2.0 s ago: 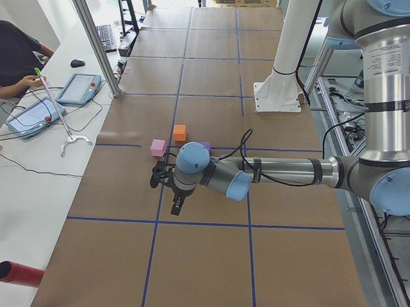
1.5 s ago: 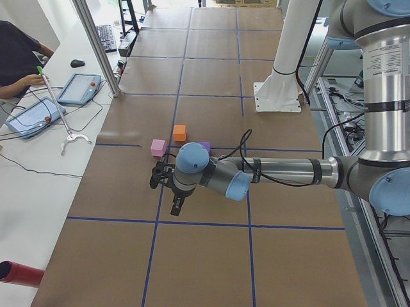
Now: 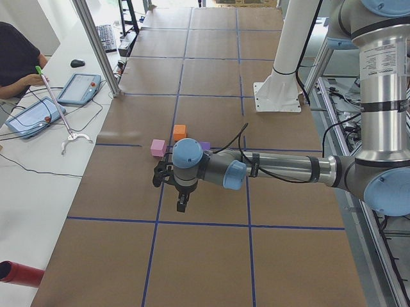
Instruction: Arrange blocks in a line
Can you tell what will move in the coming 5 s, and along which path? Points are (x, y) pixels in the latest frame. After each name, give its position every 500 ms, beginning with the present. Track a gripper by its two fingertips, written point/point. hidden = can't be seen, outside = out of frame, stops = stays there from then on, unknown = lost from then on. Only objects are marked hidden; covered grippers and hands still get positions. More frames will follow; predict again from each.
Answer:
robot's left gripper: (183, 207)/(188, 186) (172, 190)/(180, 170) (168, 159)/(175, 142) (172, 137)/(179, 122) (174, 132)/(181, 119) (177, 135)/(183, 122) (178, 136)/(183, 123) (180, 138)/(183, 126) (180, 139)/(182, 127) (180, 139)/(182, 129) (176, 136)/(177, 127)

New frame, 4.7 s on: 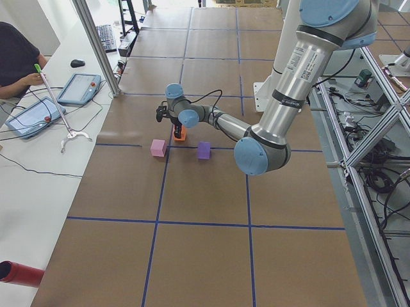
orange cube: (179, 132) (179, 132) (184, 145) (183, 148) (180, 148) stops
robot's left gripper: (179, 139)/(181, 130) (178, 137)/(179, 129) (185, 151)/(187, 142) (180, 153)/(182, 144) (179, 154)/(181, 145) stops

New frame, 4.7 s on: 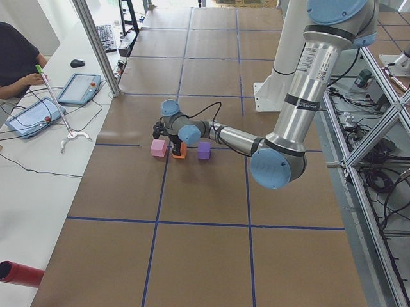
robot's left gripper: (179, 156)/(181, 147) (179, 156)/(181, 147) (178, 157)/(182, 143) (178, 154)/(182, 140) (176, 153)/(180, 139) (172, 149)/(175, 135) (165, 151)/(170, 136) (153, 182)/(161, 165) (151, 200)/(160, 180) (150, 208)/(159, 187) (152, 212)/(159, 190)

